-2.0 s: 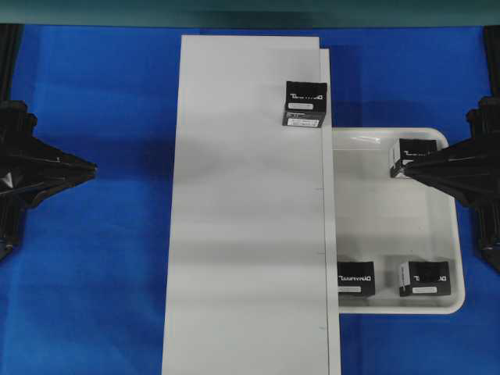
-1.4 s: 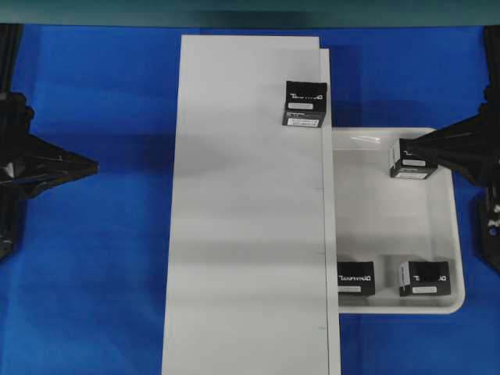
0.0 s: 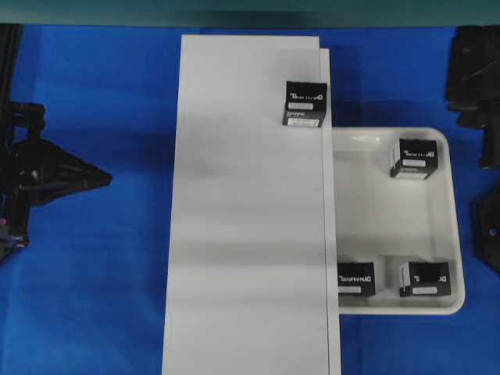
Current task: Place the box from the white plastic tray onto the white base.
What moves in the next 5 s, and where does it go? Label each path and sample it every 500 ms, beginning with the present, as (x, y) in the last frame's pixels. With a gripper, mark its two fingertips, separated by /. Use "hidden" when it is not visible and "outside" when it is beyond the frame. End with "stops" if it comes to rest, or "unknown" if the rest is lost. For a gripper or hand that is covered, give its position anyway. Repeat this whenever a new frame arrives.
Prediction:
small black Dynamixel box: (413, 159) (413, 159) (413, 159) (413, 159) (413, 159) (413, 159) (415, 162) (434, 154) (443, 135) (408, 132) (374, 129)
robot's right gripper: (463, 127)/(463, 127) (431, 143)/(431, 134) (428, 177)/(426, 125) (419, 181)/(415, 130) (418, 182)/(416, 133) (415, 185)/(414, 137) (417, 184)/(416, 156) (432, 178)/(430, 148) (483, 145)/(483, 108) (465, 145)/(467, 106) (387, 151)/(387, 114)

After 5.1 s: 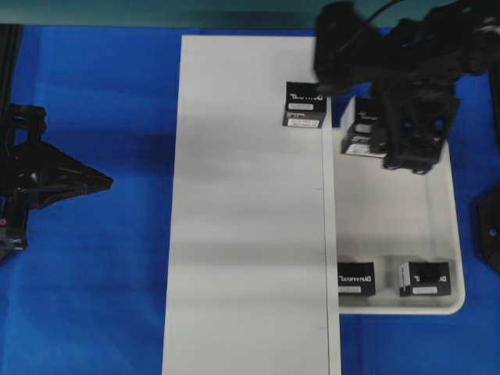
small black Dynamixel box: (367, 128) (326, 146) (306, 158) (304, 164) (303, 165) (303, 165) (302, 165) (302, 164) (304, 165) stops
robot's right gripper: (375, 152)/(375, 114) (326, 170)/(325, 135) (305, 182)/(304, 148) (304, 187)/(304, 154) (302, 187)/(301, 155) (304, 188)/(303, 156) (301, 187)/(299, 156) (305, 187)/(304, 155) (309, 195)/(307, 150) (300, 196)/(296, 143) (292, 179)/(291, 122)

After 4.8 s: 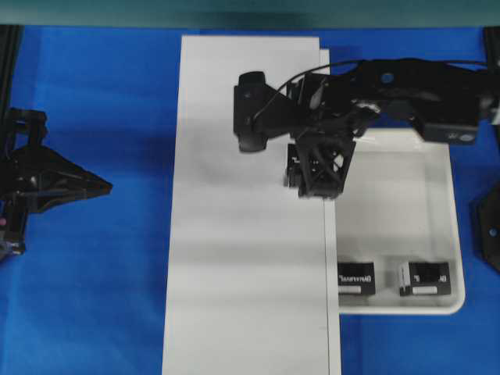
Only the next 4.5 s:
robot's left gripper: (107, 192)/(107, 192) (107, 195)/(107, 195) (108, 192)/(108, 192) (109, 188)/(109, 188) (108, 184)/(108, 184) (114, 179)/(114, 179) (116, 180)/(116, 181) (115, 184)/(115, 184) stops
robot's right gripper: (295, 188)/(292, 133) (301, 167)/(304, 106) (341, 156)/(347, 90) (403, 178)/(404, 107) (460, 203)/(453, 129) (480, 197)/(472, 121) (476, 198)/(469, 123) (473, 201)/(466, 128) (471, 202)/(465, 130) (469, 202)/(462, 133)

